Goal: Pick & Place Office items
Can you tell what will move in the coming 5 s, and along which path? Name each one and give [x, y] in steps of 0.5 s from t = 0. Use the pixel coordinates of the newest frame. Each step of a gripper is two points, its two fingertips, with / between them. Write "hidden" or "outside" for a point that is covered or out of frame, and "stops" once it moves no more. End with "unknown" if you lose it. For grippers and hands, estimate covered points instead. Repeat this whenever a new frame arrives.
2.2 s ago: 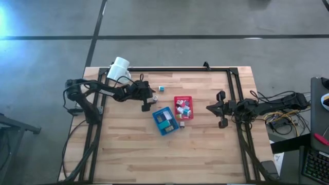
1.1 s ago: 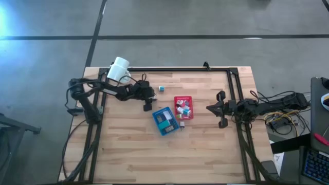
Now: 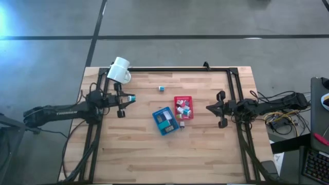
teal thread spool: [132, 98] [132, 99] [132, 97] [146, 102] [175, 104] [184, 104] [186, 105] stops
robot's left gripper: [135, 96]/[136, 101] [135, 96]/[136, 101] [135, 95]/[135, 100] [146, 99]/[146, 105] [183, 106]/[183, 110] [192, 107]/[192, 111] [190, 104]/[190, 112] [179, 93]/[179, 104] [144, 97]/[144, 97] [135, 98]/[135, 98] [132, 99]/[132, 99]

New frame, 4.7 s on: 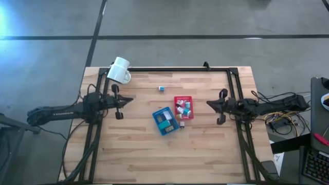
blue thread spool: [161, 89] [161, 89] [161, 89] [161, 89] [161, 89] [161, 89] [161, 89] [161, 87] [160, 86] [141, 94] [137, 95]
robot's left gripper: [133, 99]/[133, 99] [133, 99]/[133, 99] [130, 89]/[130, 89] [143, 78]/[143, 78] [161, 84]/[161, 88] [161, 85]/[160, 93] [162, 86]/[161, 92] [161, 86]/[160, 89] [160, 85]/[159, 89] [141, 93]/[141, 97] [137, 94]/[138, 98]

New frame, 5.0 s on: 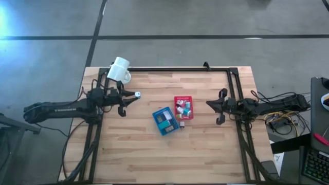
blue thread spool: [137, 95] [138, 96] [138, 96] [140, 97] [154, 99] [163, 102] [171, 106] [178, 110] stops
robot's left gripper: [137, 94]/[138, 98] [138, 95]/[138, 99] [138, 95]/[138, 99] [139, 97]/[139, 101] [151, 97]/[151, 101] [178, 103]/[179, 107] [185, 106]/[185, 110] [181, 103]/[182, 112] [156, 106]/[156, 112] [136, 106]/[136, 106] [135, 101]/[135, 102]

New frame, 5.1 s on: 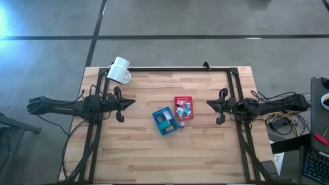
robot's left gripper: [135, 101]/[135, 101] [135, 98]/[135, 98] [135, 99]/[135, 99] [133, 95]/[133, 95] stops
robot's right gripper: [206, 102]/[206, 102] [206, 102]/[206, 102] [205, 105]/[205, 105] [194, 108]/[194, 108] [190, 113]/[190, 113] [191, 133]/[191, 133] [188, 136]/[187, 134] [185, 131]/[184, 125] [186, 131]/[184, 125] [183, 130]/[179, 124] [183, 130]/[180, 124]

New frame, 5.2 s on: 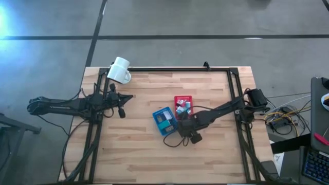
robot's right gripper: [185, 132]/[182, 127] [194, 140]/[192, 134] [187, 137]/[187, 131] [196, 128]/[197, 120] [199, 114]/[200, 108] [195, 123]/[196, 118] [203, 131]/[206, 127] [190, 127]/[192, 122] [189, 126]/[191, 121] [190, 126]/[191, 121] [191, 129]/[191, 125]

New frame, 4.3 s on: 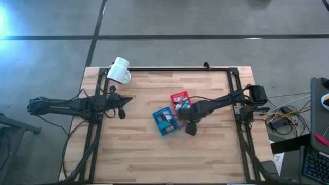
gray thread spool: hidden hidden hidden [206, 112] [206, 112] [207, 111] [204, 108] [200, 102] [196, 97] [186, 93] hidden
robot's right gripper: [189, 126]/[191, 120] [192, 128]/[192, 124] [186, 134]/[184, 130] [204, 118]/[202, 112] [206, 113]/[205, 108] [204, 114]/[203, 109] [204, 114]/[204, 109] [204, 114]/[203, 109] [198, 101]/[199, 97] [186, 97]/[188, 93] [181, 104]/[182, 100]

